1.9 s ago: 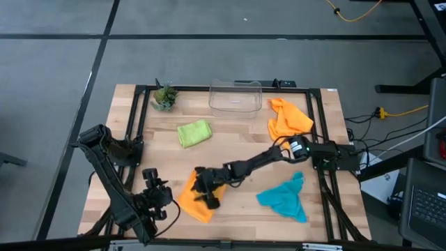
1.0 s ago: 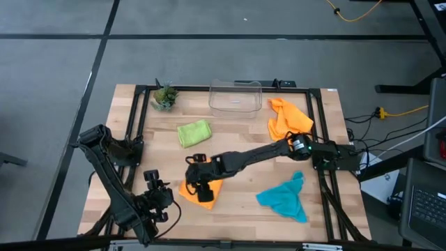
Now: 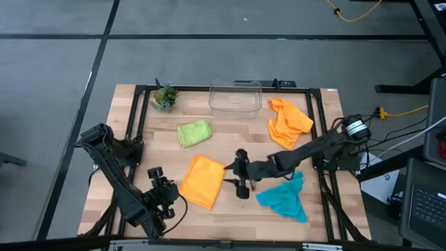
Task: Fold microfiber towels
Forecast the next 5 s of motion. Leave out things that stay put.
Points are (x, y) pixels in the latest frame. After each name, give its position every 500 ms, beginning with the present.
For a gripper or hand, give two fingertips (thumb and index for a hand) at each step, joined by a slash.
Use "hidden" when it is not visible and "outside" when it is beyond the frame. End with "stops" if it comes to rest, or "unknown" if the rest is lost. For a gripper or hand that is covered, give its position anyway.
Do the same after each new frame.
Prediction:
robot's left gripper: (173, 181)/(176, 188) (175, 179)/(177, 186) (175, 179)/(178, 186) (175, 179)/(178, 187) (179, 184)/(181, 192) (186, 194)/(189, 202) (192, 179)/(195, 186) (195, 180)/(197, 186) (197, 193)/(199, 200) (196, 199)/(198, 206) (197, 197)/(198, 204)
robot's right gripper: (224, 182)/(224, 171) (202, 178)/(206, 168) (197, 181)/(201, 172) (197, 187)/(195, 178) (200, 187)/(198, 177) (212, 197)/(210, 187) (222, 186)/(224, 176) (220, 191)/(220, 180) (221, 202)/(218, 192) stops

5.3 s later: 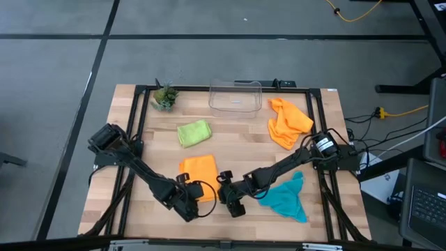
orange microfiber towel: (199, 178) (198, 181) (197, 181) (198, 182) (199, 183) (198, 182) (203, 199) (207, 213) (208, 206) (209, 194) (209, 206)
robot's left gripper: (196, 193)/(198, 200) (193, 196)/(196, 208) (193, 196)/(196, 209) (194, 195)/(196, 207) (193, 195)/(194, 206) (192, 198)/(193, 200) (197, 213)/(197, 213) (199, 224)/(199, 224) (195, 193)/(195, 193) (196, 186)/(196, 186) (198, 205)/(198, 205)
robot's right gripper: (221, 203)/(218, 193) (221, 203)/(218, 193) (219, 201)/(215, 191) (217, 203)/(214, 194) (218, 201)/(216, 194) (217, 197)/(217, 196) (219, 204)/(219, 204) (224, 214)/(224, 214) (216, 183)/(216, 183) (216, 178)/(216, 178) (219, 196)/(220, 195)

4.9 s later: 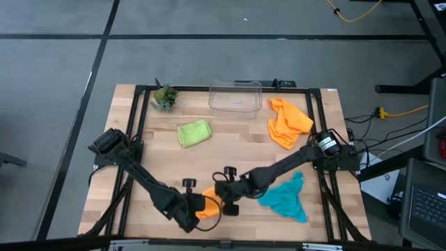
orange microfiber towel: (209, 204) (210, 217) (210, 224) (209, 226) (209, 228) (207, 230) (204, 231) (204, 232) (200, 211) (193, 176) (195, 168)
robot's left gripper: (198, 202)/(198, 202) (201, 216)/(201, 216) (199, 224)/(199, 224) (197, 230)/(196, 238) (199, 230)/(197, 240) (201, 226)/(199, 238) (185, 194)/(185, 205) (179, 166)/(180, 177) (178, 163)/(179, 175) (176, 161)/(177, 173) (176, 159)/(177, 170)
robot's right gripper: (219, 193)/(219, 192) (222, 209)/(222, 208) (224, 219)/(224, 219) (231, 237)/(229, 229) (234, 242)/(232, 234) (226, 232)/(224, 224) (211, 225)/(209, 217) (206, 230)/(204, 222) (204, 216)/(203, 209) (198, 175)/(197, 168) (192, 164)/(193, 157)

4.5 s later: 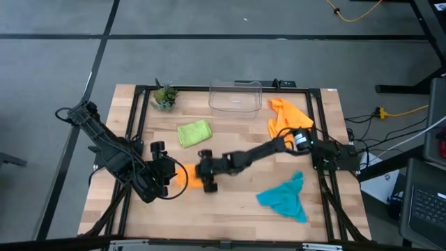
orange microfiber towel: (193, 176) (195, 168) (197, 163) (198, 163) (199, 162) (199, 162) (199, 162) (200, 162) (200, 162) (200, 164) (199, 167)
robot's right gripper: (198, 175)/(197, 168) (192, 164)/(193, 157) (190, 172)/(191, 165) (191, 173)/(192, 167) (185, 170)/(186, 163) (189, 165)/(191, 159) (192, 166)/(193, 160) (189, 166)/(190, 159) (206, 159)/(209, 152) (210, 169)/(214, 163) (200, 195)/(202, 189)

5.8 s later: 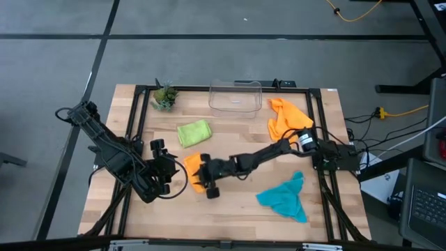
orange microfiber towel: (197, 172) (197, 171) (208, 162) (212, 164) (213, 167) (213, 168) (213, 168) (212, 167) (211, 166) (210, 165) (197, 150)
robot's left gripper: (178, 158)/(179, 169) (178, 158)/(179, 169) (178, 158)/(179, 169) (178, 158)/(179, 169) (178, 158)/(179, 170) (178, 158)/(179, 170) (178, 158)/(179, 170) (178, 158)/(180, 170) (178, 159)/(180, 170) (179, 159)/(180, 170) (173, 170)/(173, 181)
robot's right gripper: (194, 184)/(193, 177) (193, 180)/(191, 173) (196, 164)/(201, 160) (196, 167)/(201, 161) (219, 164)/(221, 157) (222, 173)/(221, 166) (222, 181)/(219, 168) (221, 180)/(217, 168) (218, 169)/(217, 164) (215, 168)/(215, 168) (201, 152)/(201, 151)

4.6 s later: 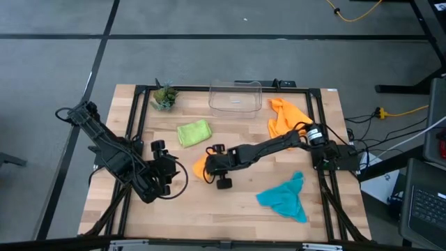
orange microfiber towel: (210, 165) (195, 144) (190, 114) (192, 119) (192, 105) (217, 98) (237, 92) (237, 95) (233, 104) (231, 107) (231, 107)
human hand: outside outside outside outside outside outside (257, 244)/(259, 234) (257, 244)/(259, 233) (251, 248)/(255, 239) (248, 250)/(251, 243) outside
robot's left gripper: (178, 159)/(180, 171) (172, 171)/(172, 183) (167, 178)/(167, 190) (167, 177)/(167, 190) (167, 177)/(167, 190) (168, 174)/(169, 186) (171, 171)/(172, 183) (172, 169)/(173, 180) (172, 168)/(173, 180) (172, 169)/(173, 180) (171, 172)/(172, 184)
robot's right gripper: (212, 168)/(212, 167) (197, 144)/(197, 143) (193, 115)/(193, 114) (194, 118)/(194, 117) (197, 104)/(197, 103) (231, 88)/(231, 87) (235, 92)/(235, 91) (236, 91)/(236, 90) (229, 105)/(229, 99) (223, 103)/(226, 95) (205, 137)/(204, 127)

